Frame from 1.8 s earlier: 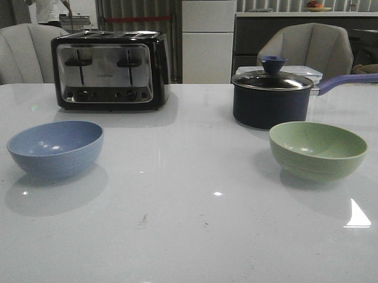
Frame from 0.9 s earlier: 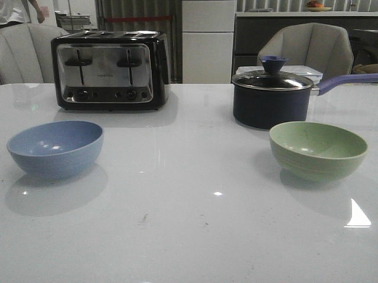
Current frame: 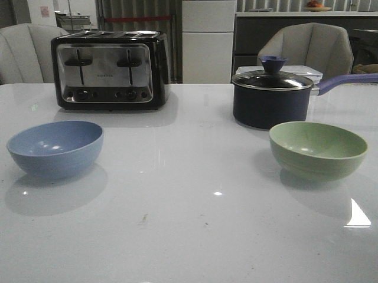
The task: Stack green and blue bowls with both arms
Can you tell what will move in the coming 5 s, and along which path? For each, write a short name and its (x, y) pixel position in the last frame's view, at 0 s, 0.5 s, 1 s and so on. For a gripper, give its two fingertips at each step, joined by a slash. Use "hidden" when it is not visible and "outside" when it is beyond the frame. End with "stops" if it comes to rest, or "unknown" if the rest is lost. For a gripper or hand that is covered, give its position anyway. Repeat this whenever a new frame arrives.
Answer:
green bowl: (318, 152) (318, 152) (318, 152) (318, 152) (315, 146) (297, 122) (239, 153) (188, 186) stops
robot's right gripper: outside outside outside (349, 123)/outside (341, 148)/(360, 149) (338, 124)/(351, 124) (234, 132)/(245, 130) (215, 169)/(228, 165) (224, 69)/(250, 65) outside outside

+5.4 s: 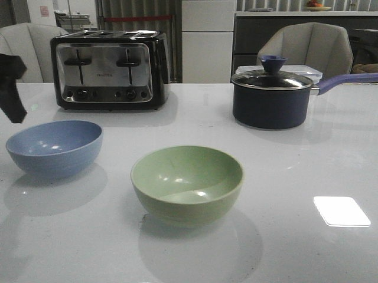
blue bowl: (56, 150) (56, 150) (64, 134) (111, 90) (182, 124) (186, 168) stops
robot's left gripper: outside/(14, 127) (17, 158)/(40, 157) (22, 145)/(31, 145) (81, 82)/(89, 82) (147, 126)/(156, 126) (147, 156)/(173, 157) (133, 48)/(166, 45) outside outside outside outside

